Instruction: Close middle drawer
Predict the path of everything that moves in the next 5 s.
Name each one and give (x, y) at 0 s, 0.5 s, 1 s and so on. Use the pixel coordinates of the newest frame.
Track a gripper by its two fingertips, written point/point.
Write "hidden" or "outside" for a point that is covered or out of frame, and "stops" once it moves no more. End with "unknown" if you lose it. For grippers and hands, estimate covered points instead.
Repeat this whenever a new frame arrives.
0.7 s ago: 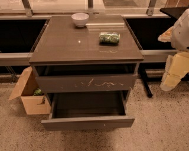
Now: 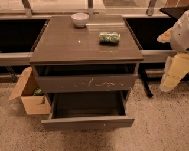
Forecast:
robot gripper: (158, 40)/(164, 90) (141, 56)/(149, 104) (130, 68)/(140, 114) (122, 79)/(132, 123) (113, 91)/(125, 132) (110, 101)/(122, 139) (109, 109)/(119, 143) (108, 117)/(117, 144) (110, 127)/(114, 140) (110, 133)/(112, 137) (110, 131)/(112, 134)

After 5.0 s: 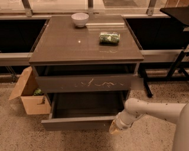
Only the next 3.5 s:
gray middle drawer: (88, 110) (88, 110) (88, 109) (88, 107) (88, 104) (88, 99) stops
robot gripper: (110, 131)/(112, 134) (111, 128)/(113, 131) (112, 124)/(115, 131) (112, 119)/(116, 132) (113, 114)/(118, 133) (114, 106)/(119, 132) (117, 103)/(121, 127) (118, 102)/(123, 124)

